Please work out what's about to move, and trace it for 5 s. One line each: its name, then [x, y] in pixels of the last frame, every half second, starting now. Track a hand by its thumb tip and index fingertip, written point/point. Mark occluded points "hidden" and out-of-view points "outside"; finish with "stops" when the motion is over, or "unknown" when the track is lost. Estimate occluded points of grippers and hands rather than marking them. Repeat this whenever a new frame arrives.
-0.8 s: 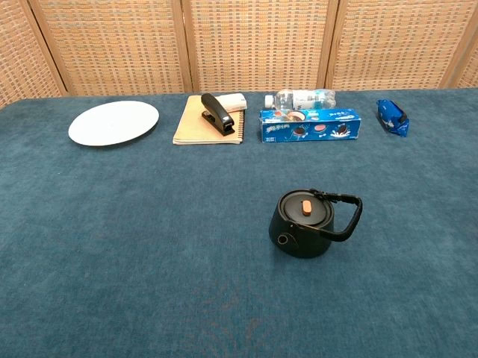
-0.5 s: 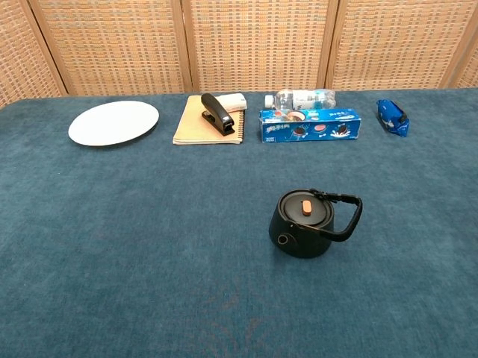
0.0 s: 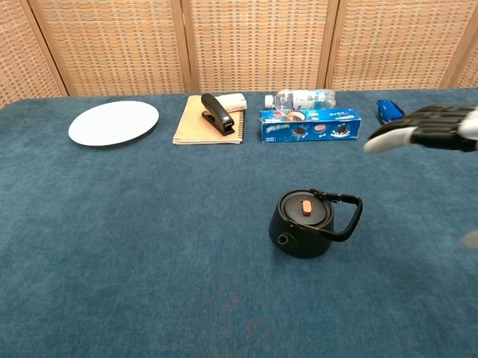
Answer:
black kettle with orange lid knob: [308, 223] [308, 223] [308, 223] [309, 224] [309, 225] [310, 225] [307, 230] [312, 228] [315, 213] [316, 195] [325, 177]
five-fingered robot hand: [463, 241]/[366, 148] [400, 255]/[321, 194] [397, 265]/[328, 217] [402, 276]/[340, 237] [403, 283]/[352, 254] [387, 280]/[367, 255] [362, 272]/[369, 238] [301, 226]/[348, 196] [277, 200]/[338, 164] [290, 189]/[338, 151] [298, 166]/[344, 143]

